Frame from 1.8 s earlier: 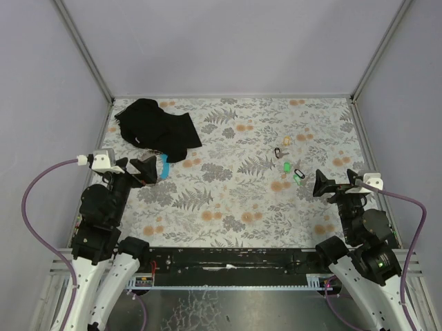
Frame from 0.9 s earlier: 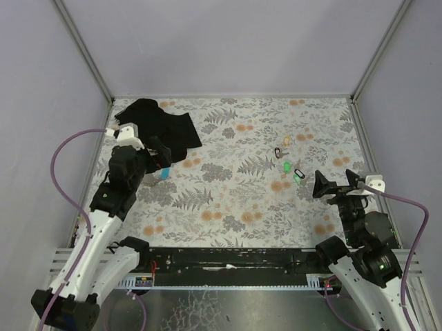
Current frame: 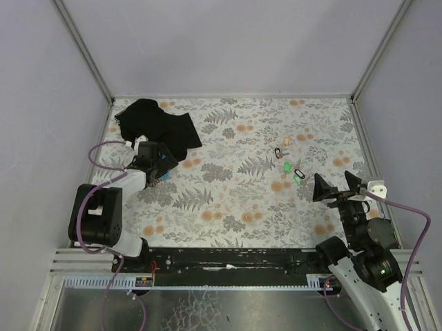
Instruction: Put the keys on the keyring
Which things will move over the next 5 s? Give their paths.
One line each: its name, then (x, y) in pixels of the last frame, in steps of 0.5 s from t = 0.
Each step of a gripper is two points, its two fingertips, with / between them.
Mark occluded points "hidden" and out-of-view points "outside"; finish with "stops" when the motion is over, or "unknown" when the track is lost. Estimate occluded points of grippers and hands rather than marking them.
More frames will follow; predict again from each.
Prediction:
large metal keyring with blue handle: (155, 169) (155, 169) (174, 181) (209, 186) (231, 190) stops
robot's left gripper: (157, 174)/(174, 161) (165, 167)/(180, 156) (184, 179)/(199, 169) (227, 187)/(243, 181) (226, 185)/(245, 181) (202, 185)/(222, 181) (201, 191)/(219, 187) (203, 190)/(219, 188) (207, 188)/(220, 186) stops
robot's right gripper: (316, 173)/(344, 170) (316, 173)/(344, 170) (316, 173)/(344, 170) (316, 173)/(344, 170) (307, 172)/(334, 168) (274, 179)/(295, 170) (251, 192)/(262, 185) (244, 186)/(250, 183) (240, 195)/(245, 192) (238, 202)/(242, 199) (241, 205)/(243, 202)

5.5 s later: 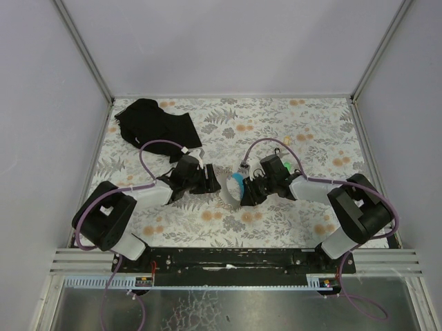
large metal keyring with blue handle: (230, 189) (230, 189) (230, 189) (229, 187) (230, 182) (233, 179) (234, 190) (226, 193) stops
robot's left gripper: (208, 188)/(220, 187) (207, 189)/(220, 187) (207, 190)/(220, 189) (205, 184)/(219, 184) (213, 181)/(226, 182) (221, 175)/(232, 177) (218, 185)/(228, 187) (209, 173)/(219, 181) (208, 173)/(219, 185) (207, 173)/(220, 186) (211, 177)/(221, 190)
robot's right gripper: (241, 204)/(243, 202) (241, 202)/(244, 200) (242, 201)/(243, 201) (243, 196)/(243, 196) (239, 185)/(239, 185) (234, 172)/(234, 172) (232, 177)/(232, 177) (227, 180)/(227, 180) (225, 184)/(225, 184) stops

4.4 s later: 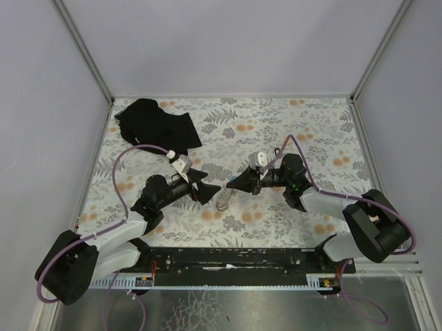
large metal keyring with blue handle: (226, 194) (225, 194) (225, 195) (226, 195) (225, 196) (225, 196) (230, 201) (234, 207) stops
robot's left gripper: (208, 174)/(221, 186) (210, 175)/(220, 189) (216, 180)/(223, 193) (222, 182)/(226, 191) (223, 183)/(226, 190) (224, 183)/(227, 191) (227, 188)/(227, 189) (227, 187)/(228, 188) (232, 199)/(236, 207) (231, 199)/(238, 206) (224, 199)/(232, 203)
robot's right gripper: (227, 185)/(227, 185) (227, 185)/(227, 185) (226, 185)/(226, 185) (227, 186)/(227, 186) (227, 187)/(227, 187) (227, 188)/(227, 188) (227, 188)/(227, 188) (238, 194)/(240, 185) (250, 202)/(256, 198) (249, 207)/(256, 202) (248, 214)/(253, 210)

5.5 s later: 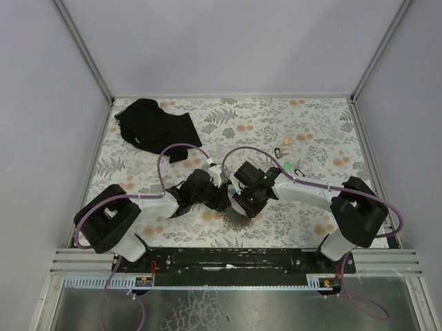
large metal keyring with blue handle: (236, 208) (233, 206) (232, 206) (231, 206) (231, 205) (224, 203) (220, 199) (218, 196) stops
robot's left gripper: (224, 199)/(231, 203) (217, 198)/(224, 201) (212, 195)/(220, 197) (209, 190)/(218, 193) (213, 192)/(221, 195) (215, 195)/(221, 197) (213, 201)/(219, 202) (216, 197)/(222, 201) (221, 192)/(226, 200) (224, 188)/(228, 197) (224, 188)/(228, 201)
robot's right gripper: (249, 216)/(253, 212) (248, 215)/(251, 211) (246, 214)/(250, 209) (247, 215)/(249, 212) (247, 213)/(247, 213) (237, 206)/(237, 206) (229, 200)/(229, 200) (229, 199)/(229, 199) stops

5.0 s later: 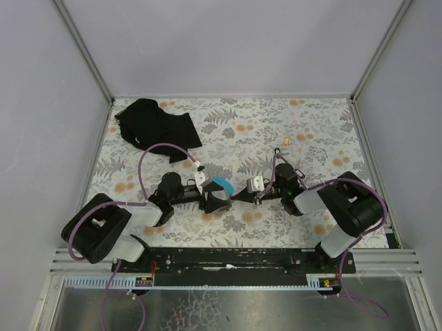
robot's left gripper: (224, 189)/(228, 201) (226, 193)/(228, 200) (231, 196)/(232, 199) (232, 198)/(232, 199) (232, 199)/(232, 200) (234, 201)/(234, 201) (234, 199)/(234, 199) (231, 202)/(231, 202) stops
robot's right gripper: (231, 198)/(231, 198) (231, 198)/(231, 198) (231, 197)/(231, 197) (231, 197)/(231, 196) (240, 200)/(242, 193) (250, 185)/(256, 180) (253, 182)/(264, 176) (248, 189)/(259, 182) (244, 195)/(253, 187) (244, 192)/(254, 185) (251, 185)/(263, 178)

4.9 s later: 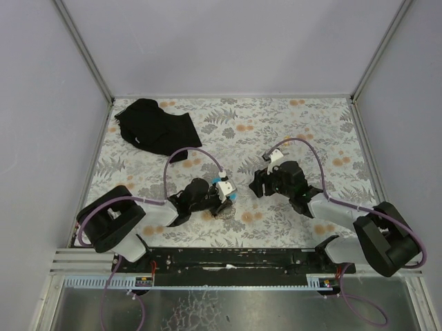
robot's left gripper: (232, 202)/(232, 203) (229, 193)/(229, 194) stops
robot's right gripper: (250, 185)/(261, 179) (259, 179)/(273, 174) (280, 170)/(289, 170) (286, 173)/(290, 173) (283, 174)/(283, 174) (270, 192)/(270, 192) (265, 195)/(271, 195) (257, 191)/(262, 191) (254, 183)/(263, 181) (258, 186)/(264, 182) (258, 187)/(261, 185)

